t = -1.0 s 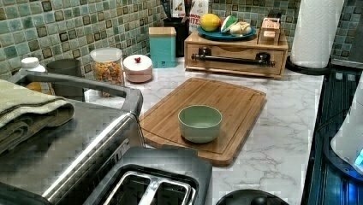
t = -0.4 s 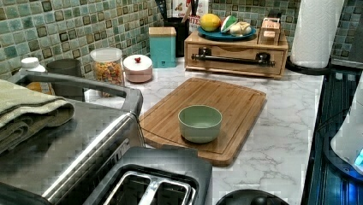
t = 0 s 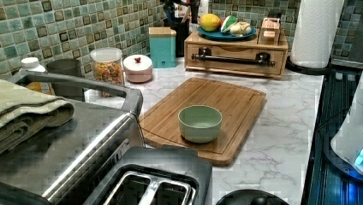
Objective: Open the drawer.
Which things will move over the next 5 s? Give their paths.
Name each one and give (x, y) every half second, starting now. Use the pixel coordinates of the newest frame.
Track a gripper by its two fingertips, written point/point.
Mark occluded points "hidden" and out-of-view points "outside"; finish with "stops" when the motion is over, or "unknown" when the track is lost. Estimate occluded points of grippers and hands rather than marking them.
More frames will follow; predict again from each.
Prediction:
robot gripper: (172, 25)/(195, 23) (189, 37)/(203, 29) (199, 42)/(207, 31) (207, 46)/(213, 34) (219, 48)/(224, 36) (219, 55)/(228, 43) (218, 61)/(228, 49) (219, 68)/(228, 55) (220, 75)/(229, 62) (222, 78)/(229, 65) (223, 79)/(229, 68)

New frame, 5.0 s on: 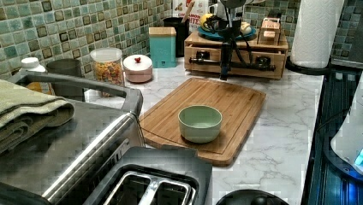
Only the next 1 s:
wooden drawer with black handle: (235, 54) (233, 62) (231, 68)
robot gripper: (223, 79)/(229, 68) (216, 89)/(224, 78) (208, 99)/(220, 87)

